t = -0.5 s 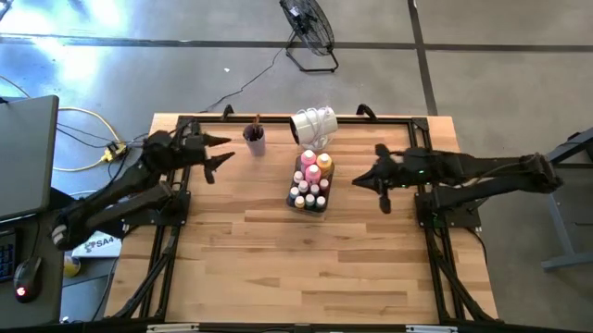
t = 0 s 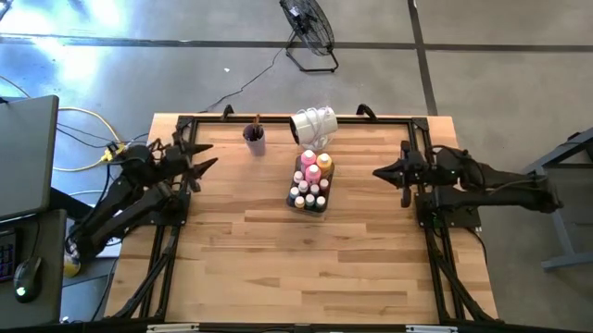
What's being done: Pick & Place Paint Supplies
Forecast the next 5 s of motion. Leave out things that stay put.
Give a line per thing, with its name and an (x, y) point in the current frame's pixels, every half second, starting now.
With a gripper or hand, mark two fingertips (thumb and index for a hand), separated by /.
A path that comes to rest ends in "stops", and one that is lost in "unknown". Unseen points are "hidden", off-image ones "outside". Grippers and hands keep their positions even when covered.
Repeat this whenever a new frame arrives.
human hand: outside outside outside outside outside outside outside (1, 302)/(7, 285) (1, 285)/(11, 268) stops
robot's left gripper: (214, 146)/(218, 158) (217, 148)/(222, 159) (219, 149)/(223, 161) (226, 151)/(230, 162) (233, 167)/(236, 177) (237, 184)/(237, 192) stops
robot's right gripper: (372, 172)/(372, 172) (385, 171)/(385, 171) (384, 173)/(384, 172) (374, 180)/(374, 180) stops

